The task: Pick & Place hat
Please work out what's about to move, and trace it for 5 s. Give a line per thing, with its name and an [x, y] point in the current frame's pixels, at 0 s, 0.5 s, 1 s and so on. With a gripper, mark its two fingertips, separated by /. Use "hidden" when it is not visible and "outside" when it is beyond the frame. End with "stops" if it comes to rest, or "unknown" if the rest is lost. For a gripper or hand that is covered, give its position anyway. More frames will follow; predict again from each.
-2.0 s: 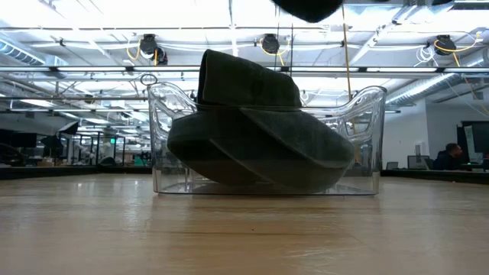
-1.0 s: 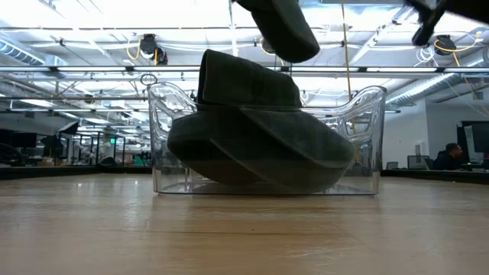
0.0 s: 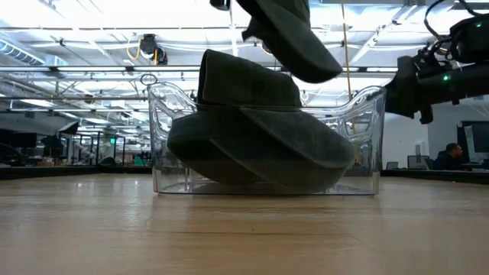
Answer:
dark green cap: [283, 23] [274, 31] [274, 49] [297, 72] [294, 80] [280, 88] [272, 85] [267, 79] stops
clear plastic bin: [267, 142] [267, 142] [267, 142] [267, 142] [267, 142] [253, 142] [245, 142] [241, 142] stops
stack of dark green caps: [256, 128] [256, 128] [256, 128] [260, 126] [258, 128] [247, 130] [239, 129] [234, 129] stops
robot's left gripper: outside outside outside outside [275, 76]/[277, 72] [250, 120]/[252, 117] [241, 117]/[266, 84] [228, 84]/[258, 50] [241, 42]/[265, 0] [194, 32]/outside [168, 38]/[171, 5]
robot's right gripper: [369, 105]/[376, 113] [374, 141]/[380, 144] [375, 148]/[382, 151] [372, 144]/[379, 148] stops

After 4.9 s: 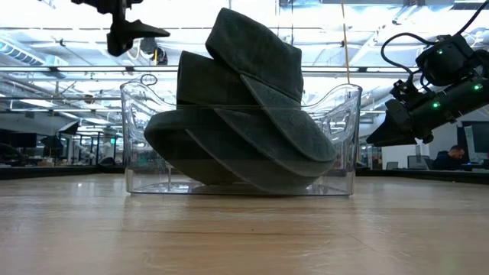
robot's left gripper: [172, 35]/outside [148, 43]/[145, 15] [131, 60]/[124, 35] [128, 83]/[122, 63] [129, 80]/[122, 63] [129, 77]/[123, 55] stops

